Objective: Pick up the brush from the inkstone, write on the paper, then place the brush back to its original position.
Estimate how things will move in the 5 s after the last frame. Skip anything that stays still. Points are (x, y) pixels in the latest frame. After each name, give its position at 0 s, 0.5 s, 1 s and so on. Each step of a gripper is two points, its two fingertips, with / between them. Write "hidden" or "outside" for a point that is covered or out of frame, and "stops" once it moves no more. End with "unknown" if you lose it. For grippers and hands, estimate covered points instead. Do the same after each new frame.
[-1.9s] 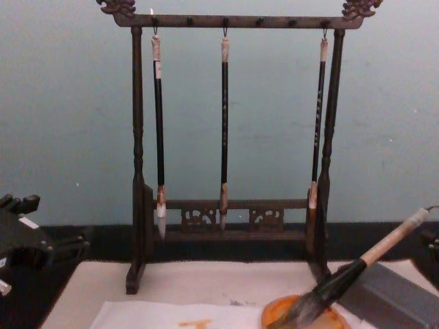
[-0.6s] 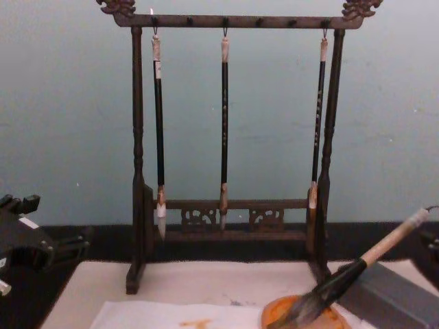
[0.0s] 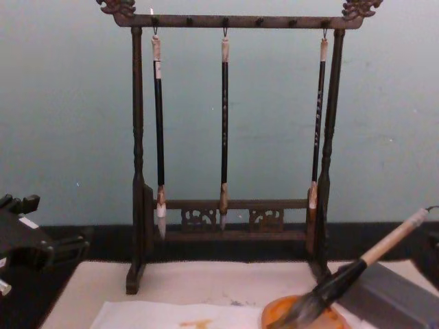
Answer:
large calligraphy brush: (345, 276) (345, 276) (345, 276) (345, 276) (345, 276) (345, 276) (345, 276) (345, 277) (347, 274) (347, 237) (328, 212)
robot's right gripper: (432, 235)/outside outside (434, 208)/outside (418, 208)/outside (395, 203)/(420, 244) (395, 197)/(421, 238) (398, 204)/(416, 232) (406, 215)/(412, 223) (408, 212)/(413, 220) (409, 171)/(413, 180) (397, 110)/(401, 118)

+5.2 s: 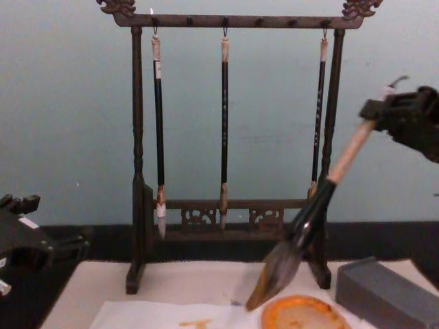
large calligraphy brush: (318, 204) (278, 213) (286, 223) (269, 242) (252, 261) (243, 277) (243, 282) (250, 285) (259, 292) (270, 299) (279, 305)
robot's right gripper: (371, 108)/(376, 116) (315, 100)/(322, 105) (309, 104)/(318, 105) (271, 93)/(282, 90) (244, 129)/(255, 122) (239, 159)/(249, 152) (237, 161)/(248, 154) (244, 163)/(254, 156) (251, 166)/(261, 159) (264, 170)/(273, 163) (274, 174)/(283, 166)

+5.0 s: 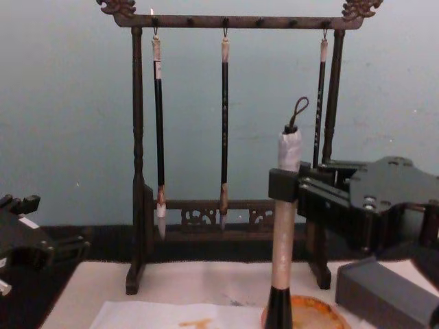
large calligraphy brush: (279, 305) (271, 273) (255, 239) (254, 216) (277, 195) (306, 211) (336, 237) (346, 253) (348, 265) (348, 270) (347, 270)
robot's right gripper: (274, 174)/(283, 166) (273, 137)/(282, 132) (266, 103)/(276, 100) (265, 93)/(275, 91) (309, 70)/(318, 75) (367, 118)/(373, 126) (398, 166)/(403, 175) (407, 188)/(411, 197) (408, 204)/(412, 213) (406, 209)/(410, 218) (404, 207)/(411, 219)

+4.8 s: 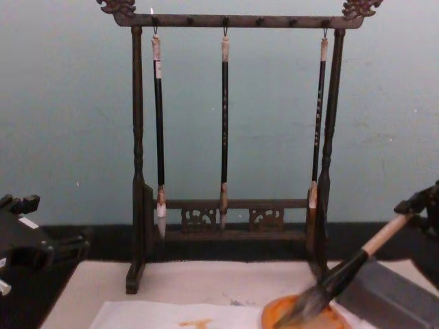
robot's right gripper: (406, 209)/(411, 217) (399, 200)/(413, 225) (395, 190)/(420, 235) (412, 183)/outside (433, 151)/outside (408, 207)/outside (404, 227)/outside stops

